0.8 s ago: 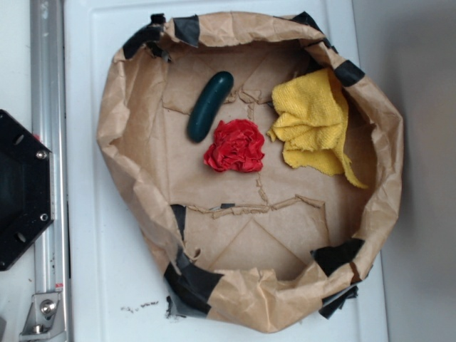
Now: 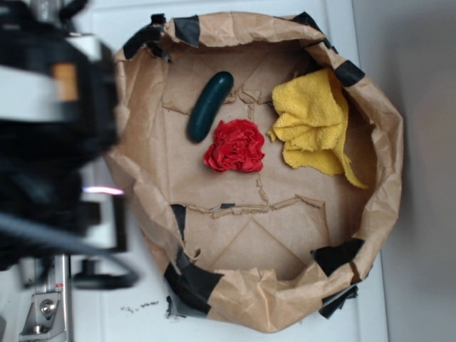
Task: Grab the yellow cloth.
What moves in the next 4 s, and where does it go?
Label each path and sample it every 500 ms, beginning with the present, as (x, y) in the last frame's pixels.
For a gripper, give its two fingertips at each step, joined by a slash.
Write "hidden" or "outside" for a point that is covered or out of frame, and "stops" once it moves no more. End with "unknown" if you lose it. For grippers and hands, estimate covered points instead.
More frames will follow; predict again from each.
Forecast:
black robot gripper: (103, 199)/(100, 114) (162, 185)/(162, 106) (220, 171)/(224, 98) (279, 156)/(285, 91) (286, 151)/(299, 100) (284, 156)/(302, 103) (296, 141)/(308, 96) (295, 143)/(306, 107) (294, 144)/(305, 114)

